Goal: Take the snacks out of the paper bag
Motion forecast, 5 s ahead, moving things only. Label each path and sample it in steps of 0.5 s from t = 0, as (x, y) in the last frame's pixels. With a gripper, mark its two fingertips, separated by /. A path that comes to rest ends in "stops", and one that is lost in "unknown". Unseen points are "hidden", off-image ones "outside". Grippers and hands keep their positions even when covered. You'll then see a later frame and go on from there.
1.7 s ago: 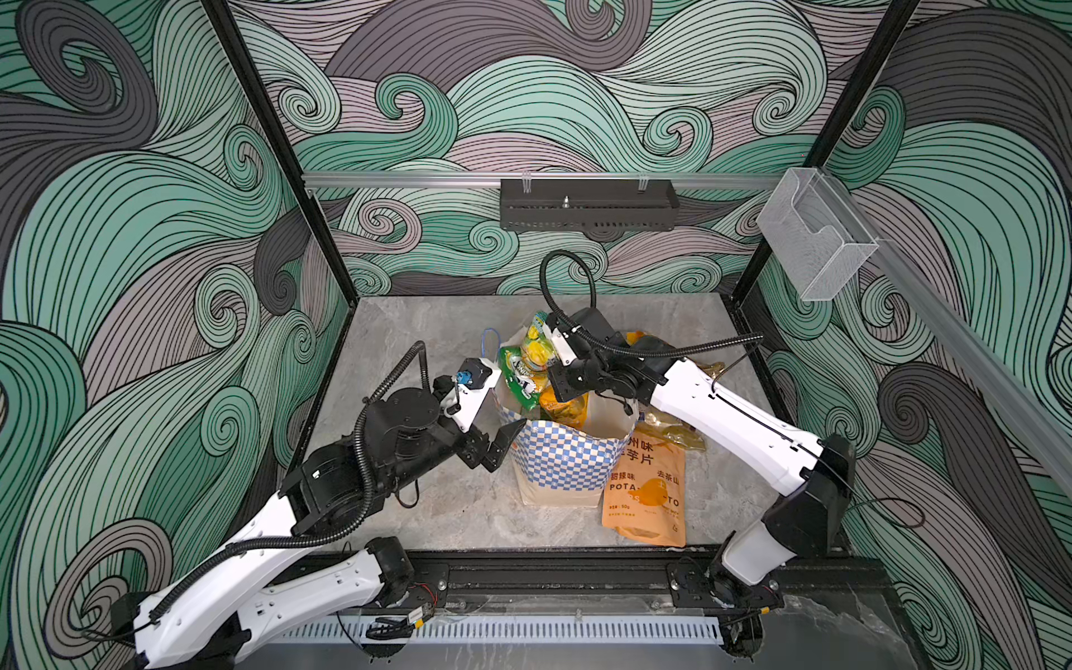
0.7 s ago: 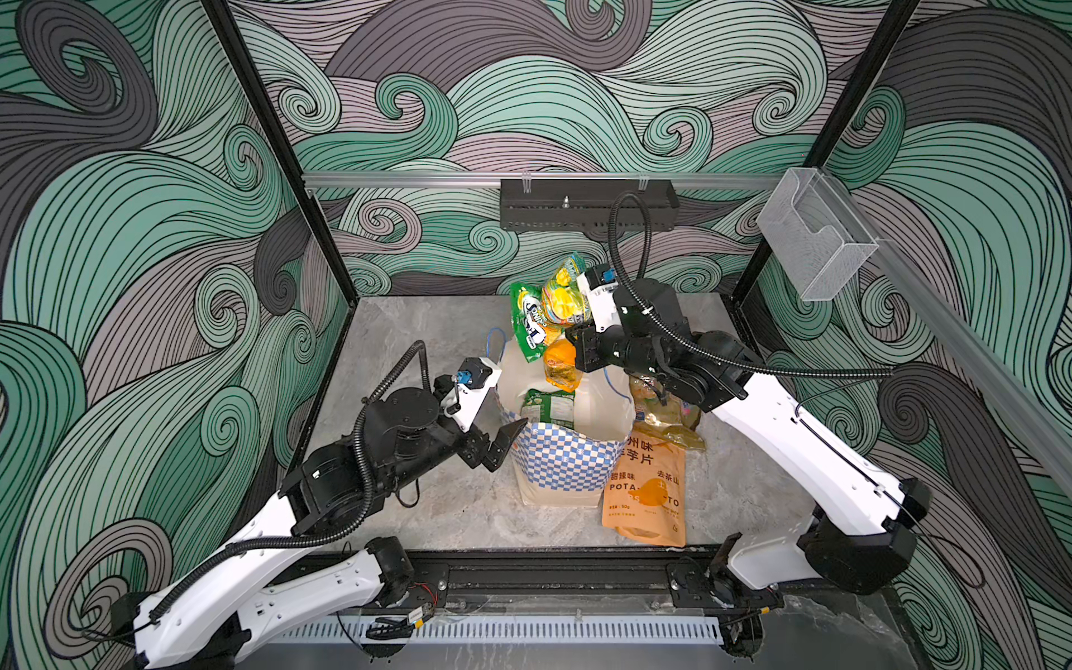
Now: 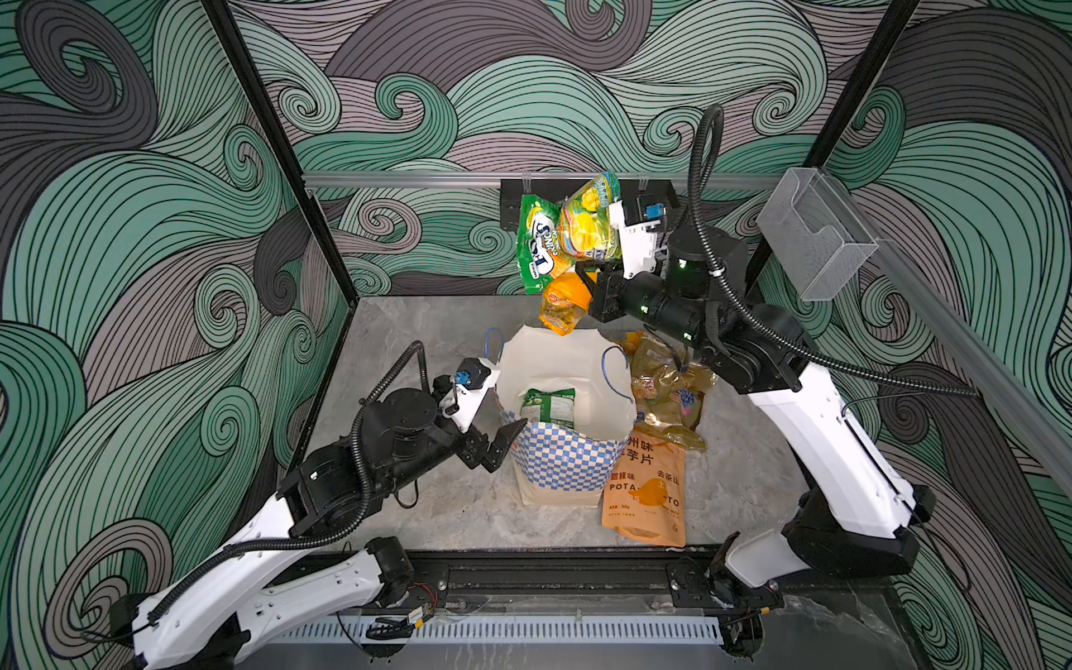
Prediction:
yellow-orange mango snack pouch: (566, 300) (608, 273) (674, 299) (712, 374) (725, 431) (734, 484) stops
green candy packet with white logo: (541, 243) (587, 206) (657, 234) (696, 317) (708, 373) (717, 425) (724, 422) (729, 415) hidden hidden hidden
yellow candy packet with green edges: (590, 219) (640, 188) (711, 219) (729, 310) hidden hidden hidden (745, 420) hidden hidden hidden
robot's left gripper: (483, 383)/(526, 420) (482, 382)/(525, 421) (484, 383)/(526, 422) (490, 381)/(532, 421) (495, 381)/(535, 423) (502, 382)/(541, 424) (506, 383)/(545, 424) (524, 330)/(567, 357) (558, 337)/(595, 358) (560, 388)/(597, 408) (544, 422)/(581, 443)
robot's right gripper: (580, 264)/(582, 263) (623, 231)/(625, 230) (699, 260)/(701, 259) (724, 344)/(726, 344) (743, 424)/(745, 425) (720, 432)/(727, 437) (709, 416)/(729, 430) (683, 348)/(715, 363) (660, 378)/(685, 368) (657, 388)/(684, 378) (657, 390)/(685, 379)

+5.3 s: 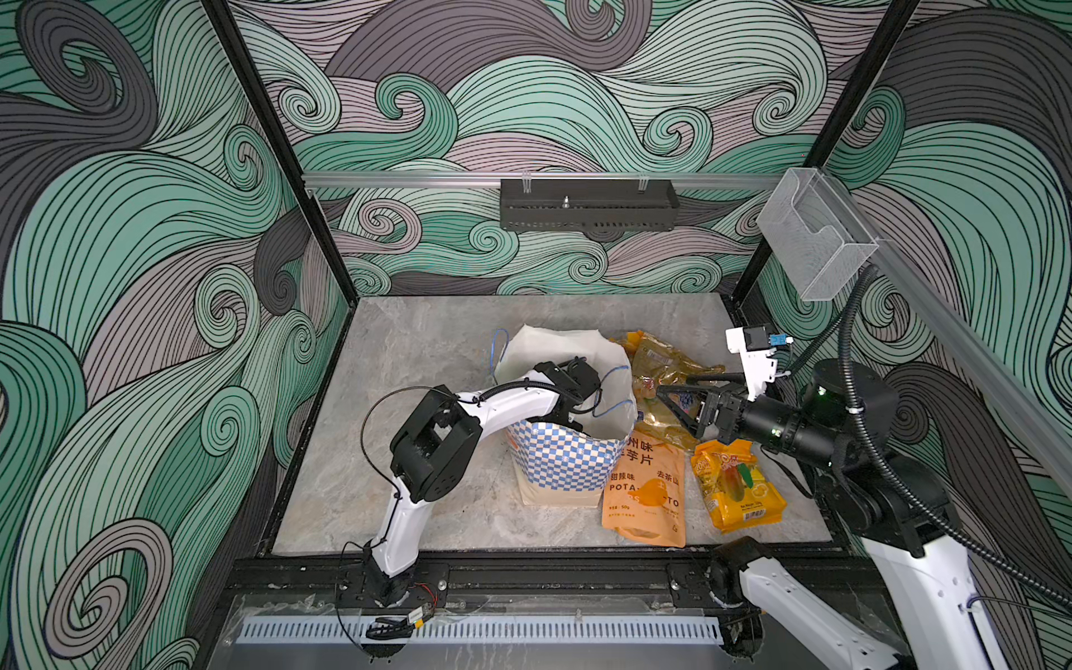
robot's left gripper: (537, 438)/(573, 459) (545, 445)/(567, 457) (552, 448)/(554, 449) (558, 416)/(560, 417) (558, 388)/(560, 389) (558, 369)/(563, 371) (556, 390)/(578, 398) (558, 411)/(588, 423) (550, 426)/(581, 443) stops

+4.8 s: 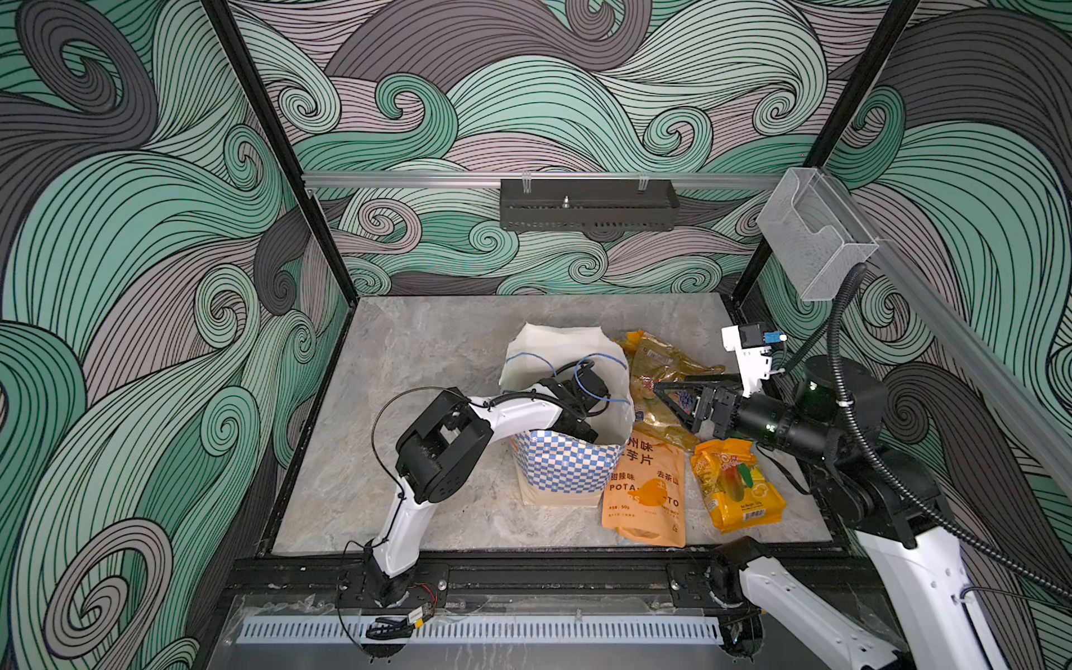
green and white candy packet: hidden hidden hidden hidden hidden hidden (556, 315) (508, 269) (458, 269) (436, 363) (445, 400)
robot's left gripper: (546, 420)/(578, 445) (554, 424)/(567, 434) (559, 425)/(562, 427) (548, 424)/(550, 426) (548, 395)/(551, 398) (548, 367)/(551, 369) (548, 348)/(551, 350) (542, 299)/(546, 300) (441, 283)/(446, 283) (444, 380)/(447, 379) (460, 403)/(463, 401)

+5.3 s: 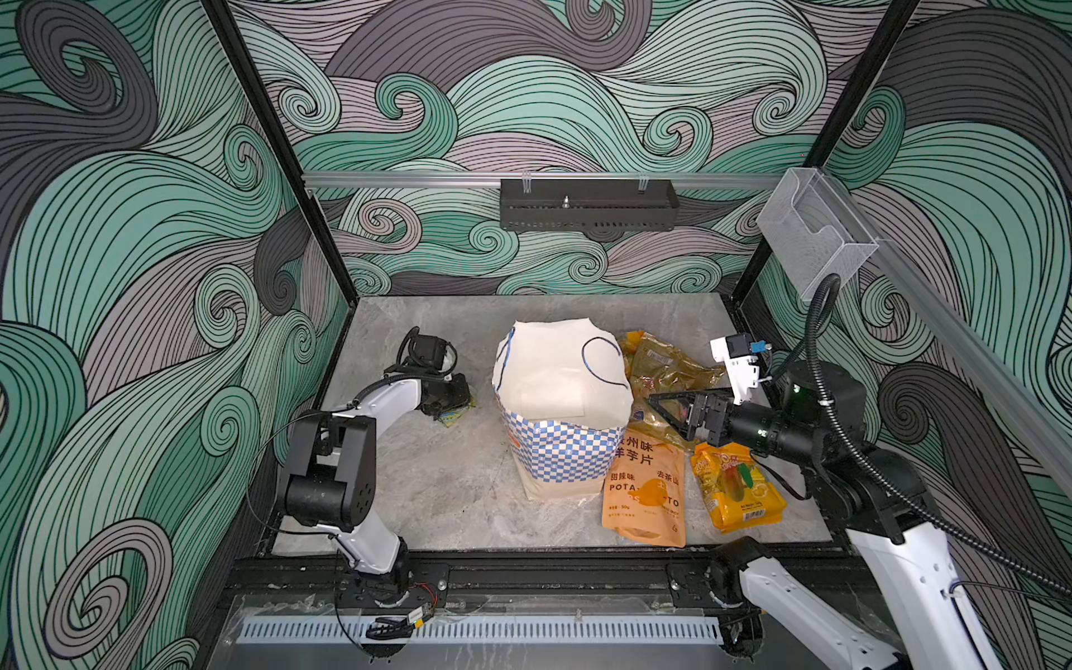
robot's left gripper: (459, 403)/(469, 399) (445, 344)/(463, 339) (467, 288)/(500, 291) (544, 323)/(577, 339) (539, 348)/(564, 363) (545, 375)/(568, 390) (555, 410)/(581, 424) (551, 441)/(580, 460) (545, 452)/(575, 474) (548, 451)/(576, 472) (555, 455)/(570, 467)

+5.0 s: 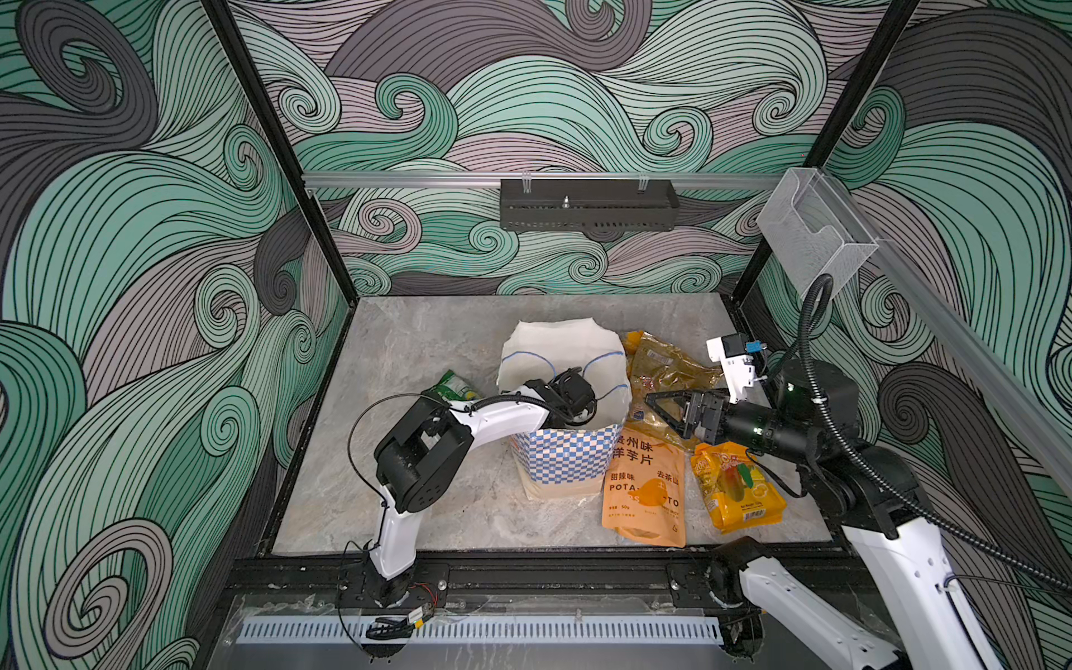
green and yellow Fox's candy packet: hidden hidden hidden (563, 421) (552, 413) (539, 410) (534, 410) (534, 399) (541, 353) (530, 288) (480, 289)
robot's left gripper: (554, 455)/(571, 467) (560, 456)/(566, 461) (557, 449)/(560, 451) (561, 425)/(563, 426) (554, 397)/(556, 399) (538, 398)/(540, 400) (535, 410)/(537, 411) (533, 395)/(534, 397) (538, 349)/(540, 351) (536, 292)/(539, 294) (448, 272)/(451, 272)
robot's right gripper: (646, 398)/(673, 397) (645, 398)/(672, 397) (638, 401)/(671, 402) (626, 415)/(667, 405) (629, 413)/(670, 401) (605, 409)/(641, 392) (582, 404)/(608, 375) (583, 384)/(589, 377) (586, 388)/(622, 359) (607, 387)/(641, 358) (614, 394)/(648, 366)

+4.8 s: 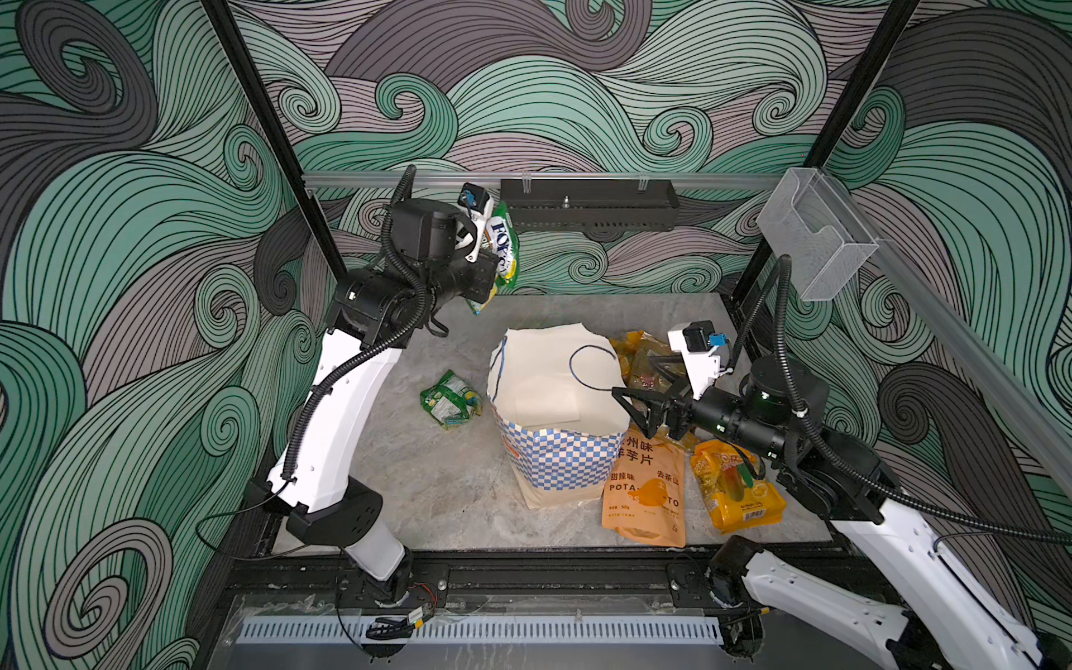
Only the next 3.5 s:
green and yellow Fox's candy packet: (496, 255) (449, 357) (472, 417) (479, 437) stops
robot's left gripper: (482, 256)/(485, 257) (439, 352)/(442, 352) (471, 427)/(474, 427) (447, 400)/(469, 398) (363, 402)/(404, 385) (360, 416)/(400, 397) (382, 395)/(422, 387) (384, 392)/(424, 384)
robot's right gripper: (613, 391)/(647, 362) (612, 398)/(645, 371) (608, 406)/(642, 380) (635, 392)/(679, 378) (707, 372)/(754, 390) (687, 387)/(729, 399) (670, 383)/(711, 387) (665, 381)/(706, 383)

